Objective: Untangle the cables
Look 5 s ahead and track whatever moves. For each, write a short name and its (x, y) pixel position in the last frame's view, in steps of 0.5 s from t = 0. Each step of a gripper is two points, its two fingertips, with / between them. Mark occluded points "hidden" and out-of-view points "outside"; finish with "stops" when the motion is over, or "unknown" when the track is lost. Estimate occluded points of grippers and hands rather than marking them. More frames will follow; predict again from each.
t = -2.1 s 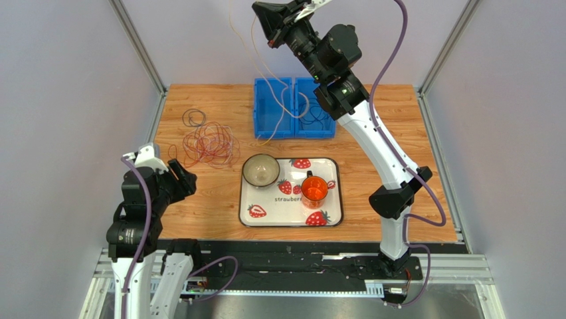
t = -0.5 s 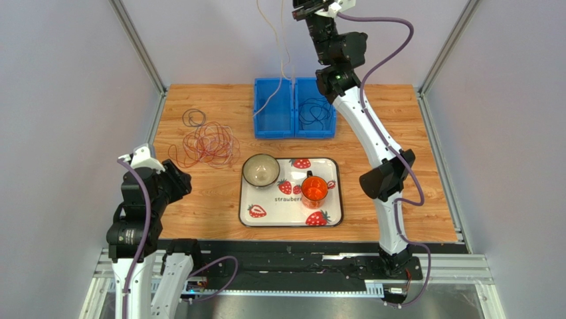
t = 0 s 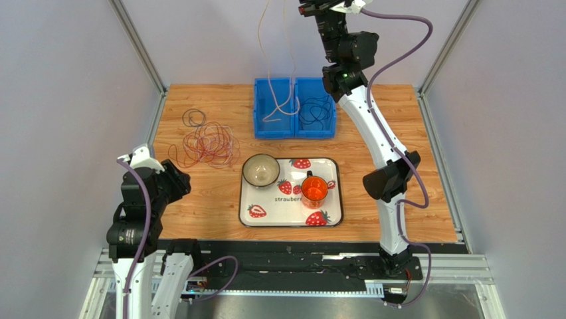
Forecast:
pale yellow cable: (279, 69) (304, 66) (286, 66) (273, 66) (270, 77) (271, 94) (275, 105) (274, 112) (275, 111) (275, 114) (271, 115)
robot's right gripper: outside outside outside (284, 3)/(284, 3) (280, 27)/(280, 27) (276, 57)/(276, 57) (289, 74)/(289, 74) (289, 92)/(289, 92) (298, 60)/(298, 60) (285, 81)/(285, 81) (282, 98)/(282, 98)

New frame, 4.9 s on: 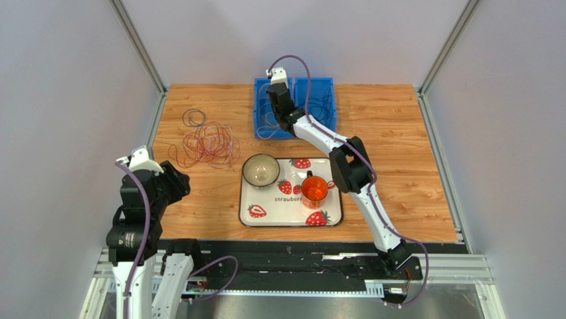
short dark cable: (194, 118) (194, 118) (194, 118) (194, 118) (194, 118) (194, 118) (194, 118) (194, 118) (194, 118) (197, 101) (201, 86)
robot's left gripper: (175, 181)/(187, 176) (175, 181)/(187, 176) (176, 181)/(188, 176) (187, 172)/(198, 167) (192, 135)/(202, 130) (184, 106)/(192, 100) (183, 113)/(190, 109) (185, 115)/(192, 112) (188, 115)/(191, 113) (192, 114)/(192, 114) (196, 73)/(196, 73)
robot's right gripper: (282, 97)/(282, 97) (275, 101)/(289, 97) (278, 101)/(290, 98) (289, 120)/(304, 117) (302, 142)/(318, 139) (302, 151)/(317, 149) (298, 158)/(311, 156) (295, 159)/(308, 158) (294, 161)/(305, 159) (294, 160)/(304, 158) (289, 154)/(298, 153)

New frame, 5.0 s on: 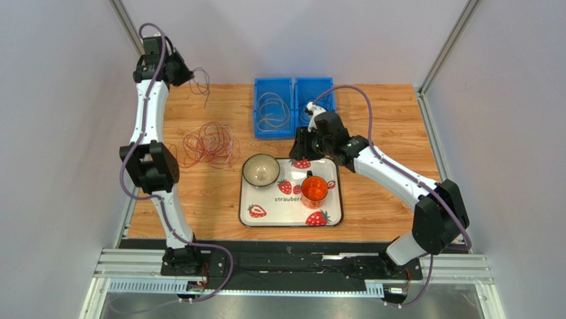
short dark cable: (200, 84) (236, 125) (246, 139) (249, 142) (250, 143) (252, 147) (247, 129) (250, 137) (254, 133) (256, 138) (255, 131)
robot's left gripper: (194, 76)/(194, 76) (234, 114)/(234, 114) (240, 131)/(240, 131) (242, 133)/(242, 133) (244, 134)/(244, 134) (241, 124)/(241, 124) (237, 108)/(237, 108) (239, 108)/(239, 108) (243, 107)/(243, 107) (245, 105)/(245, 105) (246, 104)/(246, 104)
robot's right gripper: (290, 155)/(300, 154) (275, 141)/(284, 141) (257, 134)/(266, 134) (250, 139)/(258, 140) (250, 143)/(256, 143) (262, 147)/(267, 147) (263, 147)/(268, 147) (265, 139)/(272, 138) (270, 141)/(278, 138) (263, 137)/(271, 133) (260, 132)/(260, 132)

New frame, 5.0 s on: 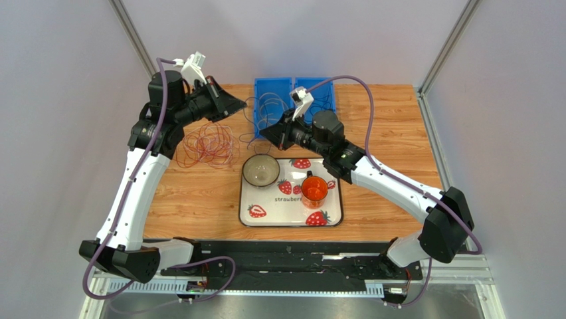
short dark cable: (255, 131) (273, 120) (290, 87) (306, 80) (313, 85) (312, 97) (312, 112) stops
robot's left gripper: (246, 104)/(246, 104) (222, 119)/(241, 112) (197, 161)/(220, 158) (195, 178)/(219, 175) (194, 175)/(217, 172) (193, 175)/(216, 172) (194, 175)/(216, 172) (193, 175)/(216, 172) (199, 174)/(221, 169) (207, 159)/(227, 151) (184, 150)/(200, 136)
robot's right gripper: (260, 132)/(260, 132) (270, 119)/(270, 119) (294, 83)/(294, 83) (308, 74)/(308, 74) (314, 73)/(314, 73) (317, 95)/(317, 95) (316, 111)/(317, 111) (313, 100)/(322, 102) (316, 115)/(326, 117) (320, 137)/(329, 139) (321, 147)/(330, 148)

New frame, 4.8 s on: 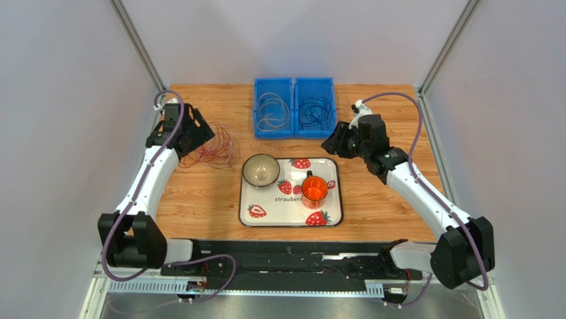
long red cable: (207, 145) (207, 145) (207, 145) (207, 145) (207, 145) (196, 131) (191, 142) (211, 157) stops
robot's left gripper: (193, 146)/(211, 134) (171, 170)/(183, 153) (169, 171)/(177, 155) (173, 165)/(179, 154) (176, 157)/(176, 157) (147, 91)/(147, 91) (156, 43)/(156, 43) (196, 97)/(196, 97) (196, 97)/(196, 97) (197, 97)/(197, 97) (195, 89)/(195, 89)
robot's right gripper: (322, 146)/(330, 147) (319, 151)/(327, 152) (317, 152)/(325, 153) (316, 153)/(324, 154) (315, 154)/(323, 155) (314, 153)/(322, 154) (309, 144)/(318, 145) (259, 154)/(268, 151) (212, 146)/(220, 140) (198, 146)/(205, 138) (191, 148)/(198, 140)

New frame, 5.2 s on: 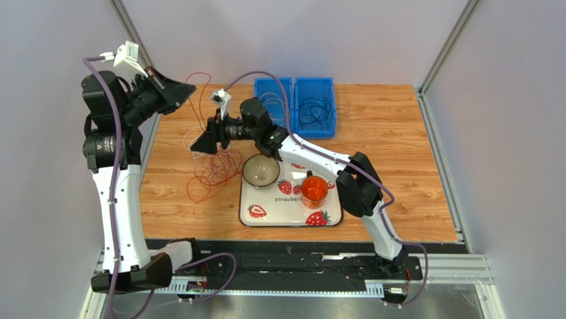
long red cable: (211, 157) (207, 148) (199, 138) (198, 148) (205, 158) (208, 159) (211, 158) stops
robot's left gripper: (194, 86)/(194, 86) (175, 43)/(175, 43) (133, 2)/(133, 2) (141, 31)/(141, 31) (153, 66)/(153, 66) (168, 76)/(168, 76) (179, 77)/(179, 77) (186, 79)/(186, 79) (188, 77)/(188, 77) (189, 76)/(189, 76) (187, 72)/(187, 72)
robot's right gripper: (191, 148)/(198, 140) (194, 153)/(201, 146) (201, 169)/(209, 164) (202, 163)/(214, 155) (229, 136)/(249, 126) (230, 137)/(248, 124) (202, 128)/(214, 111) (192, 127)/(202, 112) (190, 125)/(197, 111) (192, 122)/(193, 119) (192, 121)/(192, 121)

